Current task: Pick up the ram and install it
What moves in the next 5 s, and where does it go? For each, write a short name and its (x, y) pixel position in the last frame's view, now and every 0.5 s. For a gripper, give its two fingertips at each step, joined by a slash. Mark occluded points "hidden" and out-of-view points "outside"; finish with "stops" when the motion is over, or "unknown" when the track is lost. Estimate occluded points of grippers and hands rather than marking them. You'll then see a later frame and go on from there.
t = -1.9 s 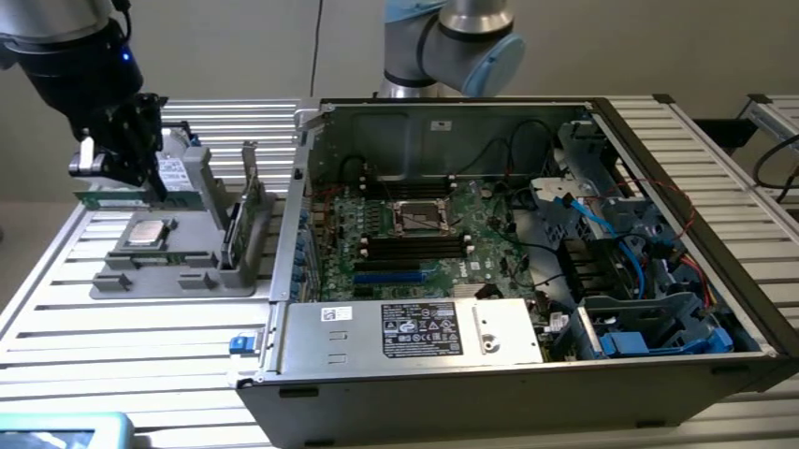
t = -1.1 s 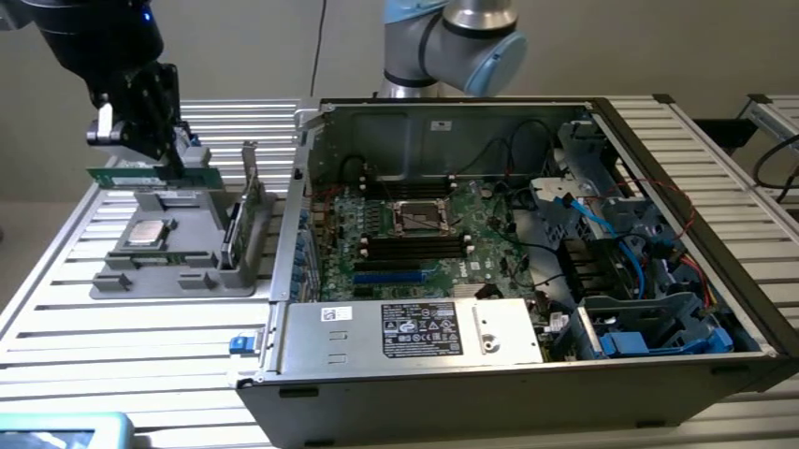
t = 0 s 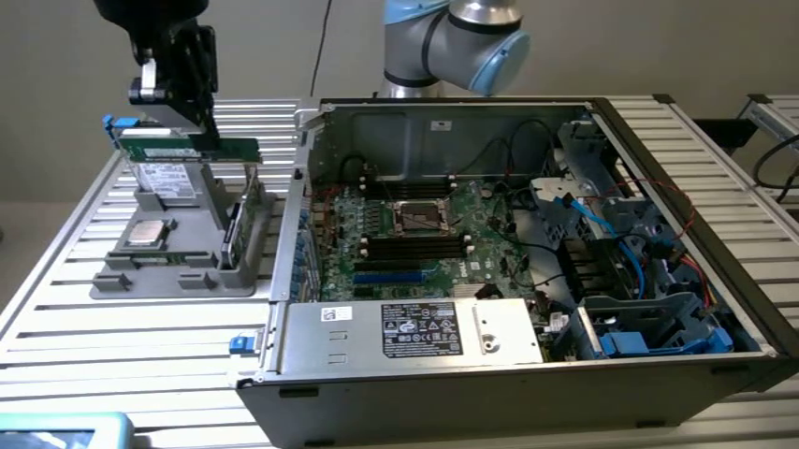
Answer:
green RAM stick: (190, 150) (213, 147) (237, 146) (262, 145) (287, 144) (312, 143) (336, 143) (355, 143) (375, 142) (395, 142) (398, 141)
gripper: (212, 147)/(211, 148) (234, 144)/(234, 146) (258, 143)/(257, 145) (282, 142)/(281, 144) (305, 141)/(305, 143) (328, 141)/(328, 143) (352, 140)/(352, 142) (375, 140)/(375, 142) (397, 139)/(397, 141) (414, 139)/(414, 141) (418, 138)/(418, 140)

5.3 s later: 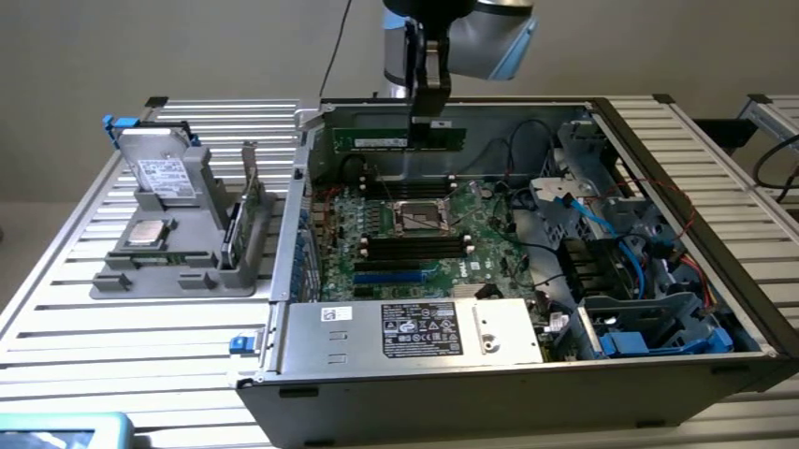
green RAM stick: (399, 140) (405, 136) (409, 133) (412, 131) (415, 128) (417, 129) (418, 133) (417, 137) (417, 141) (417, 145) (417, 149)
gripper: (418, 137)/(418, 138) (420, 131)/(421, 133) (432, 130)/(432, 132) (435, 129)/(435, 131) (436, 127)/(436, 128) (434, 125)/(435, 126) (434, 129)/(435, 130) (434, 133)/(434, 134) (434, 136)/(434, 138) (433, 140)/(434, 142) (433, 146)/(433, 147)

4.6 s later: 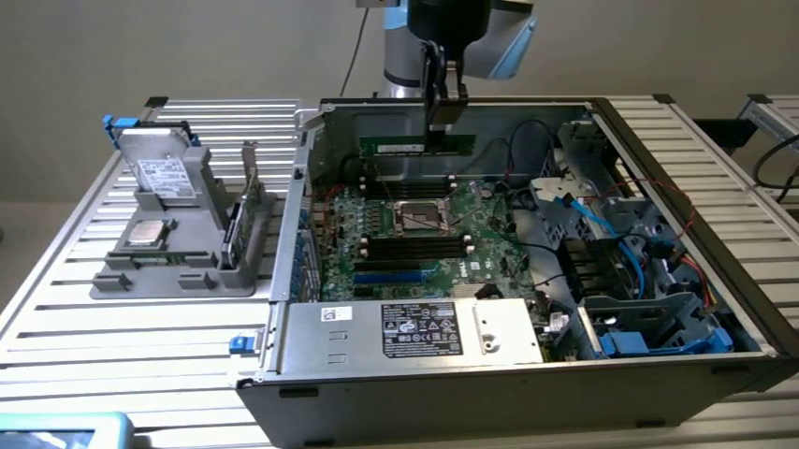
green RAM stick: (417, 146) (417, 150) (417, 154) (417, 158) (418, 163) (418, 169) (418, 174) (417, 179) (416, 184) (416, 189) (416, 194)
gripper: (433, 141)/(433, 143) (433, 147)/(433, 148) (433, 151)/(433, 153) (433, 153)/(434, 154) (434, 159)/(434, 160) (434, 165)/(435, 166) (434, 171)/(434, 172) (432, 174)/(433, 175) (431, 177)/(432, 178) (431, 185)/(431, 187) (431, 190)/(432, 191)

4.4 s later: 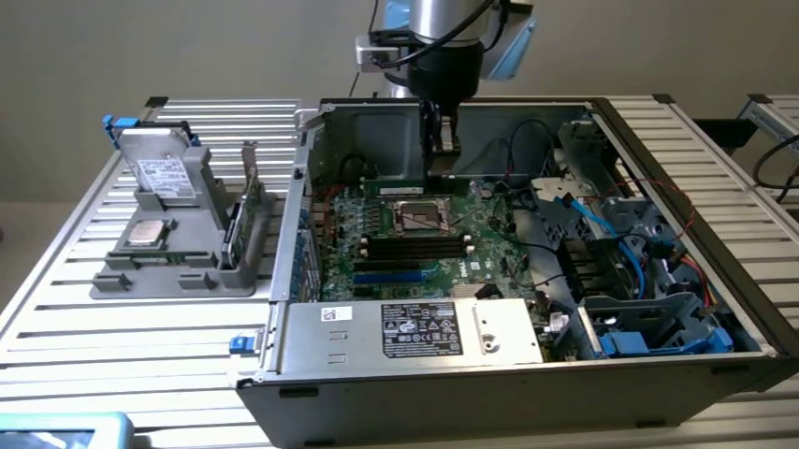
green RAM stick: (416, 188) (416, 193) (416, 199) (417, 204) (418, 209) (418, 211) (418, 214) (419, 217) (419, 221) stops
gripper: (431, 185)/(431, 186) (431, 189)/(432, 190) (431, 195)/(431, 196) (432, 200)/(432, 201) (433, 206)/(433, 207) (433, 208)/(433, 210) (433, 211)/(433, 213) (433, 214)/(433, 215) (433, 218)/(433, 219) stops

